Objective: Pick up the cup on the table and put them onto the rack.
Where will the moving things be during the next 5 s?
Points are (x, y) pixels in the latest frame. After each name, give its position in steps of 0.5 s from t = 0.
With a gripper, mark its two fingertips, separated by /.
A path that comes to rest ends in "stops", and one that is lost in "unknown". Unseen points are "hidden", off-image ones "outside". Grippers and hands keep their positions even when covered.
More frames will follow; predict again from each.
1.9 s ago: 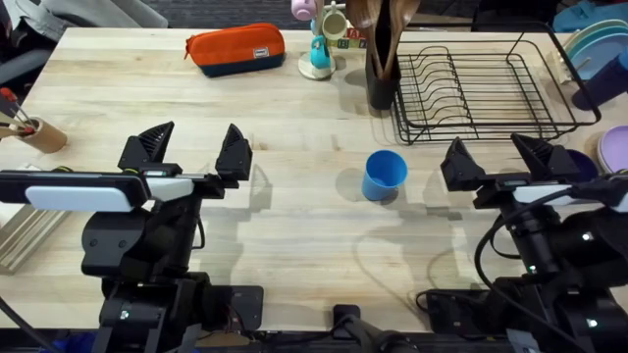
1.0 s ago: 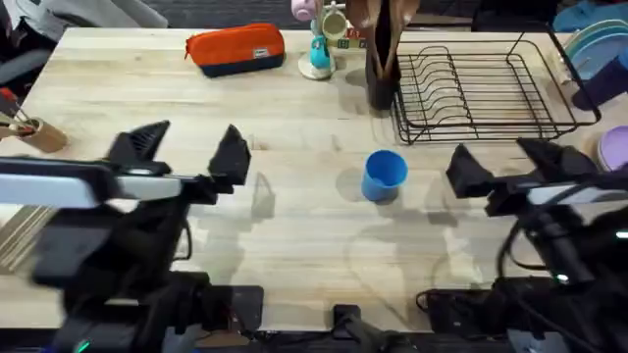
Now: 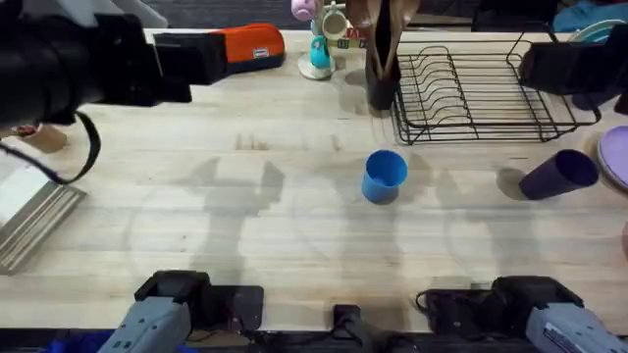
light blue plastic cup: (384, 176) (384, 176) (384, 176) (384, 176) (384, 176) (384, 176) (384, 176) (384, 176) (388, 177) (394, 178) (409, 121)
robot's right gripper: (530, 54)/(608, 50) (519, 83)/(587, 92) (511, 112)/(574, 127) (487, 112)/(541, 128) (439, 131)/(492, 134) (416, 138)/(473, 138) (409, 137)/(465, 146) (394, 152)/(445, 160) (402, 167)/(420, 169) (409, 170)/(410, 170) (422, 107)/(422, 107)

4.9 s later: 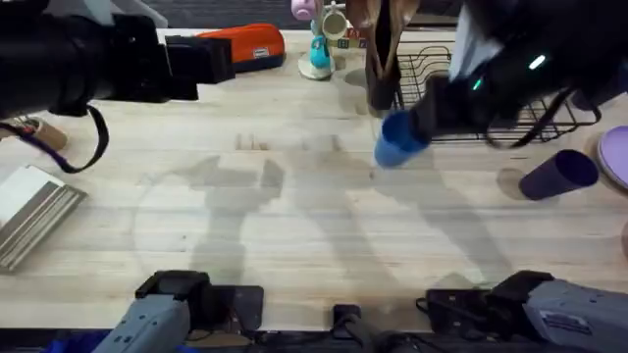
light blue plastic cup: (401, 138) (440, 54) (455, 52) (440, 75) (424, 96) stops
robot's right gripper: (420, 132)/(420, 132) (466, 44)/(466, 44) (499, 33)/(499, 33) (453, 74)/(454, 74) (441, 87)/(441, 87) (437, 92)/(437, 92) (432, 92)/(443, 93) (455, 53)/(475, 55) outside (569, 23)/outside outside

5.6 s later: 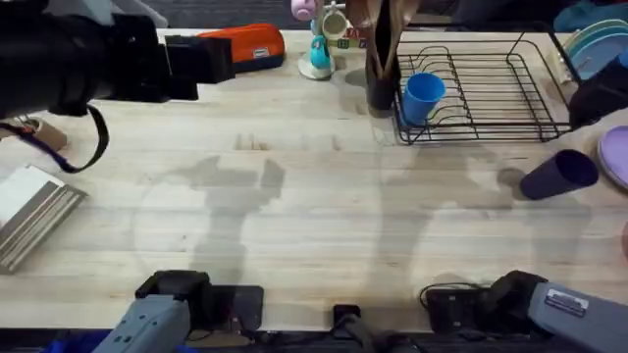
dark purple plastic cup: (559, 176) (559, 176) (559, 176) (559, 176) (559, 176) (559, 176) (559, 176) (554, 176) (585, 151) (551, 115) (518, 69)
robot's right gripper: (584, 120)/outside (557, 132)/(623, 156) (540, 138)/(602, 155) (525, 145)/(582, 159) (511, 155)/(564, 170) (515, 154)/(559, 166) (519, 162)/(544, 169) (533, 164)/(533, 165) (568, 144)/(568, 144) (532, 109)/(532, 109) (500, 63)/(500, 63)

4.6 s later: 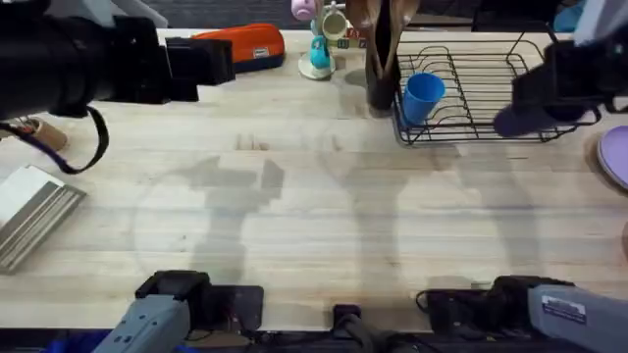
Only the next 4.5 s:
light blue plastic cup: (423, 99) (423, 99) (423, 99) (423, 99) (423, 99) (423, 99) (421, 98) (419, 96) (416, 92) (413, 87)
dark purple plastic cup: (541, 108) (514, 62) (489, 47) (461, 60) (447, 73) (441, 79) (433, 79) (426, 79) (419, 78) (413, 76)
robot's right gripper: (520, 102)/(520, 102) (499, 54)/(499, 54) (454, 38)/(454, 38) (441, 52)/(441, 52) (428, 65)/(428, 65) (422, 74)/(422, 74) (417, 79)/(423, 78) (417, 69)/(431, 65) (438, 26)/(470, 16) (476, 5)/outside

